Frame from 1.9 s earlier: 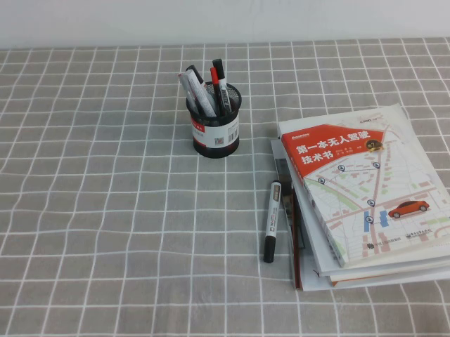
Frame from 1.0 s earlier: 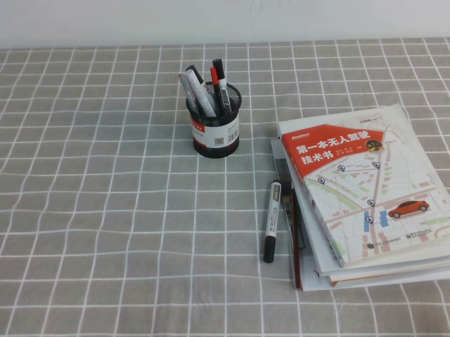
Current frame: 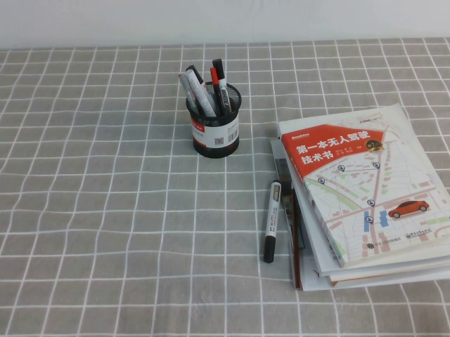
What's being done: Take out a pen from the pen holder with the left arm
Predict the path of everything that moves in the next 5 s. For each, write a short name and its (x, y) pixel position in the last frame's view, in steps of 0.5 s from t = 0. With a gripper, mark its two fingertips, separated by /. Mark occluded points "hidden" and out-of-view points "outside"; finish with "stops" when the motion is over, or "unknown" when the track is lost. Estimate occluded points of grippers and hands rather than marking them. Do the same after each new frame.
silver pen: (198, 107) (198, 107) (198, 107) (198, 107) (198, 107) (198, 107) (198, 107) (198, 107) (202, 104) (207, 99) (210, 80)
black robot gripper: outside outside outside outside (127, 124)/(123, 113) (184, 103)/(182, 95) (201, 98)/(200, 90) (197, 93)/(197, 85) (200, 83)/(200, 74) (204, 73)/(204, 65) (205, 47)/(204, 38)

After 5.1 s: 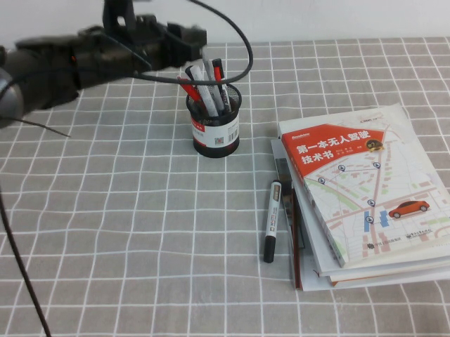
silver pen: (210, 76) (198, 109) (200, 147) (225, 192) (242, 217) (245, 214) (244, 214) (238, 219) stops
black robot gripper: (205, 41)/(204, 32) (201, 64)/(202, 55) (208, 99)/(210, 89) (231, 148)/(233, 140) (246, 178)/(249, 169) (250, 176)/(252, 167) (231, 168)/(234, 153) (178, 151)/(183, 119) outside outside outside

